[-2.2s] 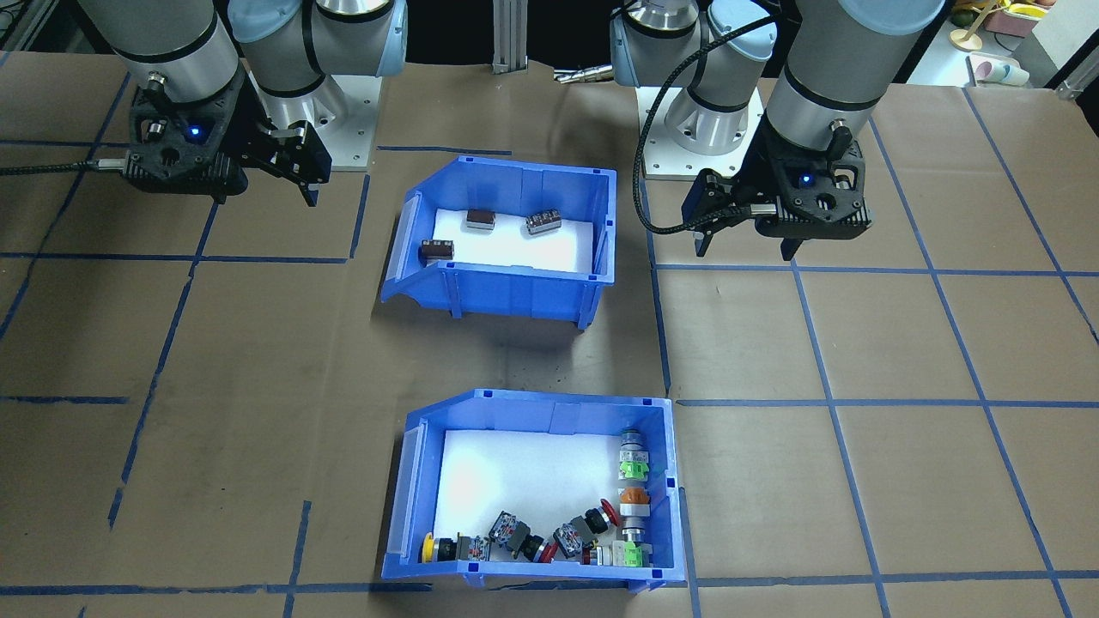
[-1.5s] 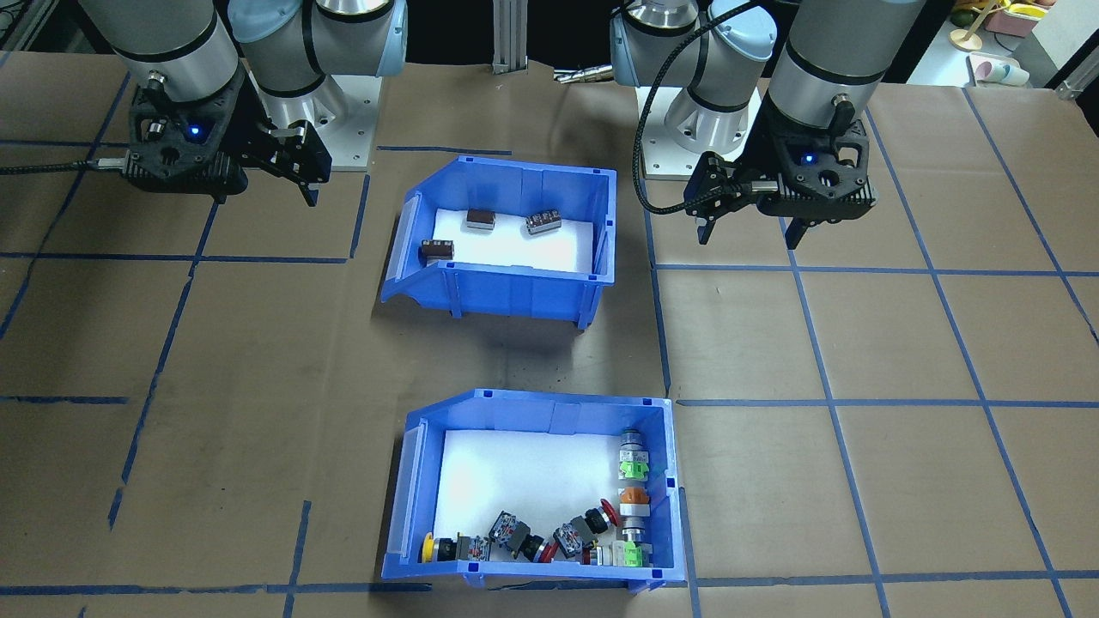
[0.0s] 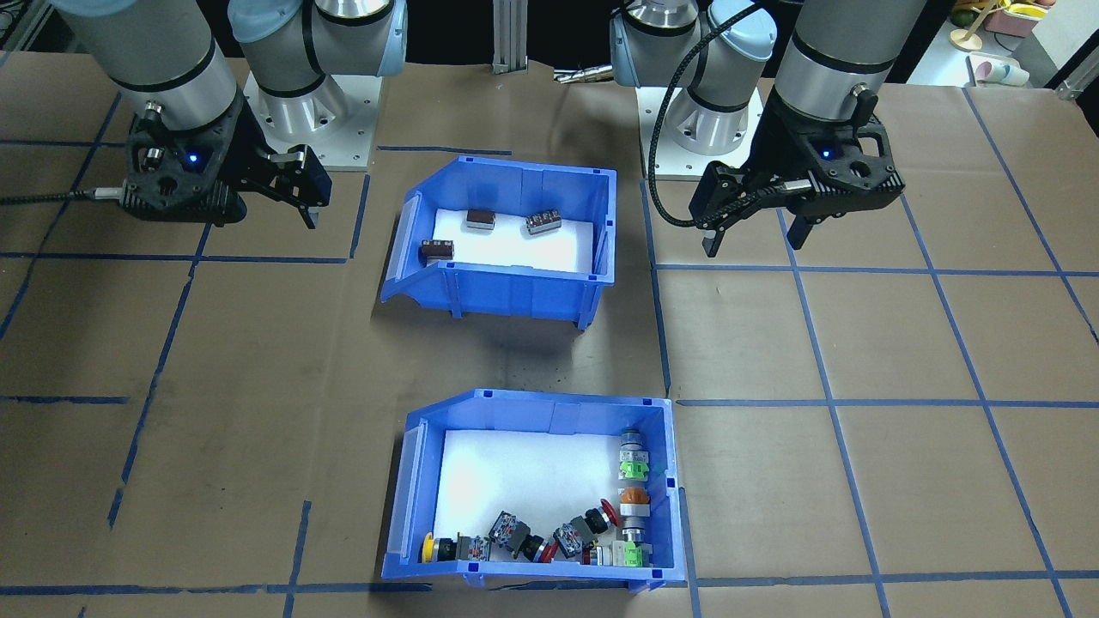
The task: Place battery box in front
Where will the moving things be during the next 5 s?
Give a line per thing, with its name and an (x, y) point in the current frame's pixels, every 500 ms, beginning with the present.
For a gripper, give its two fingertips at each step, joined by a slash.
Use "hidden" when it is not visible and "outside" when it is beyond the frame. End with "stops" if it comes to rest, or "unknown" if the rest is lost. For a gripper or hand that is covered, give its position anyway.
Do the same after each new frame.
blue bin with dark batteries: (503, 240) (503, 240) (503, 240) (503, 240) (503, 240) (503, 240) (503, 240) (503, 240) (503, 241) (503, 243) (524, 251)
blue bin with colourful push buttons: (536, 489) (536, 489) (536, 489) (536, 489) (536, 489) (536, 489) (536, 489) (536, 489) (532, 492) (521, 499) (410, 509)
left gripper: (213, 225)/(313, 228) (242, 285)/(339, 271) (328, 344)/(397, 318) (446, 396)/(475, 361) (543, 421)/(550, 375) (569, 428)/(571, 382) (575, 437)/(577, 398) (581, 449)/(581, 419) (580, 456)/(581, 433) (572, 455)/(574, 438) (444, 461)/(449, 445)
right gripper: (711, 256)/(797, 249) (697, 229)/(749, 201) (658, 209)/(685, 174) (608, 193)/(621, 161) (589, 181)/(597, 149) (572, 180)/(578, 147) (559, 181)/(563, 154) (546, 182)/(549, 163) (538, 183)/(540, 169) (536, 185)/(538, 173) (550, 194)/(552, 182)

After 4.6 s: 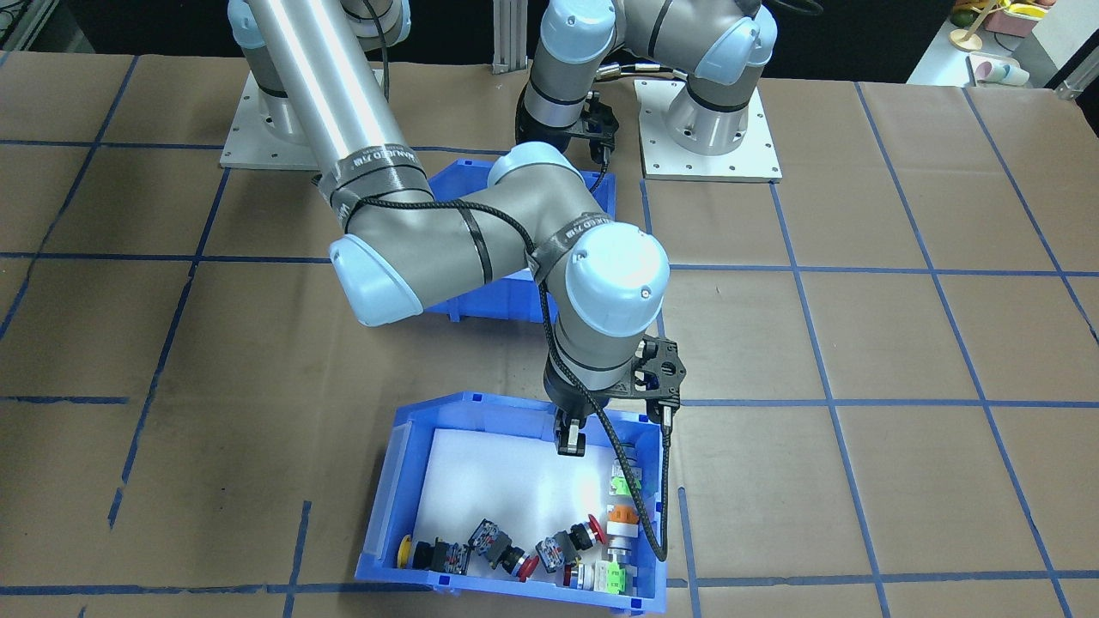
blue bin with dark batteries: (503, 244) (532, 253) (560, 263) (571, 308) (563, 395) (546, 439) (525, 471) (510, 494) stops
blue bin with colourful push buttons: (519, 501) (369, 511) (220, 522) (137, 478) (129, 374) (133, 343) (142, 331) (162, 316) (217, 290) (272, 263) (328, 251)
left gripper: (570, 455)/(572, 439) (397, 463)/(403, 447) (224, 471)/(235, 454) (121, 421)/(134, 406) (98, 306)/(107, 295) (106, 271)/(114, 261) (123, 257)/(130, 248) (153, 242)/(159, 233) (221, 223)/(225, 213) (289, 203)/(290, 193) (353, 196)/(353, 185)
right gripper: (536, 185)/(538, 173) (555, 198)/(557, 186) (574, 210)/(577, 198) (586, 254)/(589, 242) (590, 333)/(592, 321) (585, 381)/(587, 367) (577, 420)/(580, 404) (584, 432)/(596, 414) (634, 361)/(678, 350) (684, 290)/(760, 286) (719, 249)/(815, 249)

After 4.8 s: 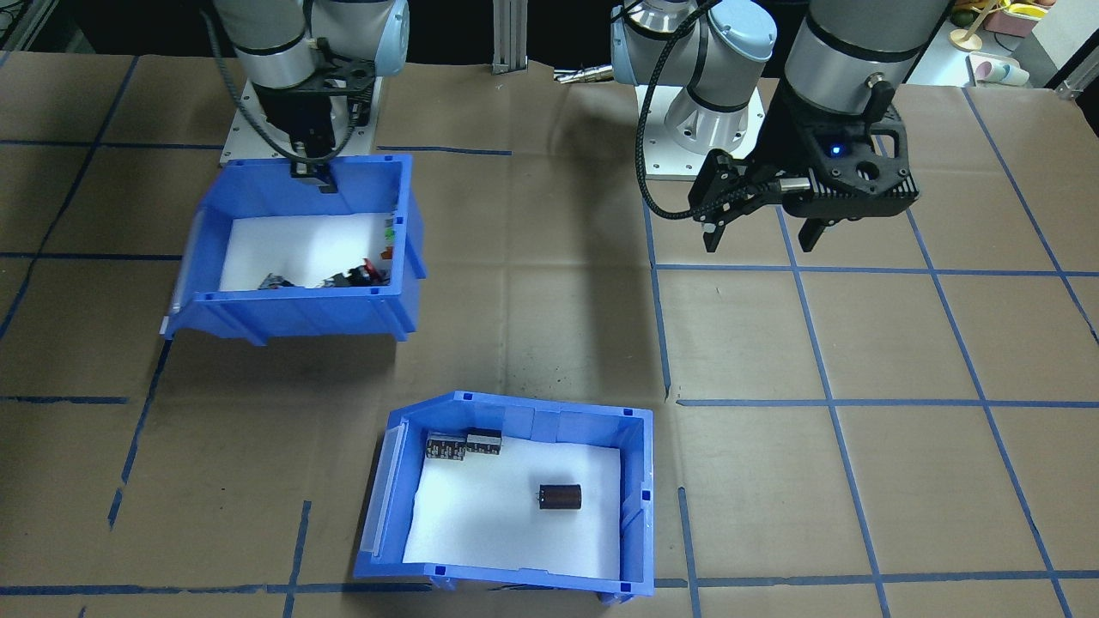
blue bin with colourful push buttons: (302, 249) (360, 254) (418, 260) (450, 263) stops
left gripper: (326, 192)/(326, 182) (386, 200)/(387, 189) (446, 207)/(447, 197) (467, 209)/(470, 193) (445, 203)/(452, 176) (385, 200)/(411, 173) (286, 199)/(347, 183) (188, 197)/(283, 192) (189, 228)/(287, 227) (193, 259)/(292, 262) (196, 276)/(295, 282)
right gripper: (711, 251)/(805, 251) (729, 246)/(826, 246) (746, 241)/(847, 241) stops

